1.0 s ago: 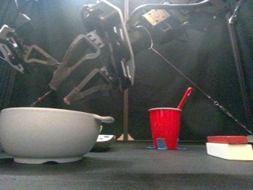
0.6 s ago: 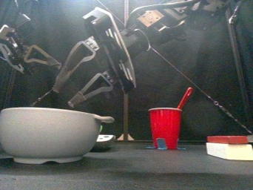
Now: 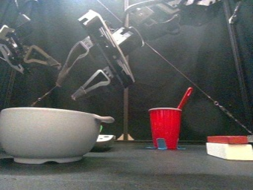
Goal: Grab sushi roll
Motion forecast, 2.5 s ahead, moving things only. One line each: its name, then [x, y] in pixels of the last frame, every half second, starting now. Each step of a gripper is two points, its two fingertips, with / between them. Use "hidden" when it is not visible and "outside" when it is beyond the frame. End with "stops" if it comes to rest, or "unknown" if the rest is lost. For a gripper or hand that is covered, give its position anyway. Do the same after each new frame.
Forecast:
right gripper: [58, 86]/[74, 98] [67, 88]/[82, 99] [60, 83]/[73, 93] [59, 102]/[69, 105] [57, 112]/[67, 110] [54, 117]/[66, 115]

